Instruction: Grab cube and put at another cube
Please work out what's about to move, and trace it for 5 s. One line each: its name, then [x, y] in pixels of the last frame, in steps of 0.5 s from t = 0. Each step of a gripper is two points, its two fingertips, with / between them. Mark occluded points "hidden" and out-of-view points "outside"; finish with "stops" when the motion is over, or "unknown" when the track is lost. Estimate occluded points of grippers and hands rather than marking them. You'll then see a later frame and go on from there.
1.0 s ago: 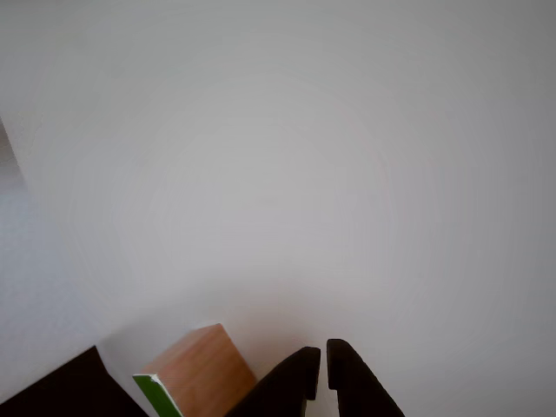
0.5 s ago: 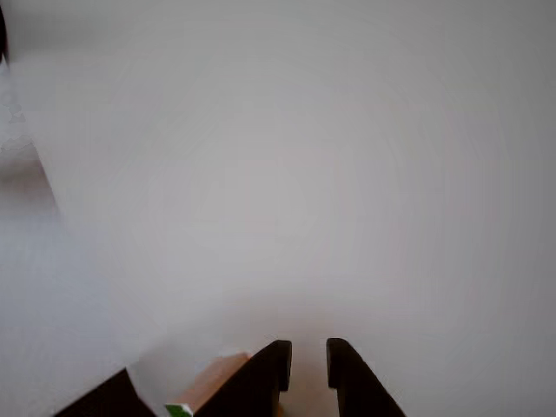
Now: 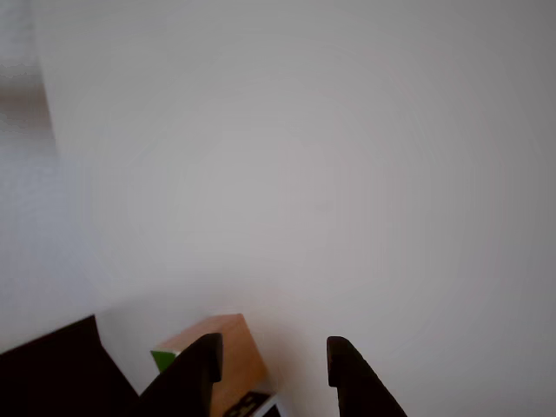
wooden cube with green top: [212, 367] [253, 281] [238, 254] [208, 274] [237, 269] [214, 313] [231, 342] [239, 354] stops
black robot gripper: [215, 334]/[334, 337] [114, 346]/[335, 336] [91, 348]/[336, 334] [90, 346]/[337, 333] [90, 346]/[338, 332] [97, 345]/[337, 333] [119, 343]/[337, 333] [129, 342]/[337, 333] stops

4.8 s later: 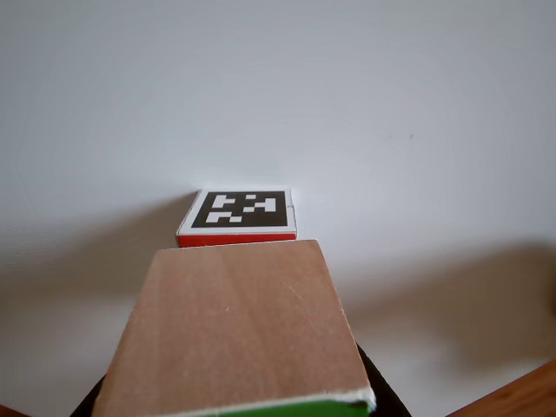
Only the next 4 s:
wooden cube with green top: [239, 355] [239, 355] [238, 353] [237, 354] [239, 358] [252, 343] [266, 328] [288, 352] [316, 415]
black robot gripper: [129, 342]/[337, 334] [129, 342]/[337, 334] [128, 342]/[337, 333] [125, 342]/[337, 333] [115, 344]/[337, 333] [93, 349]/[337, 333] [71, 354]/[336, 333] [91, 350]/[336, 334] [157, 337]/[335, 336]

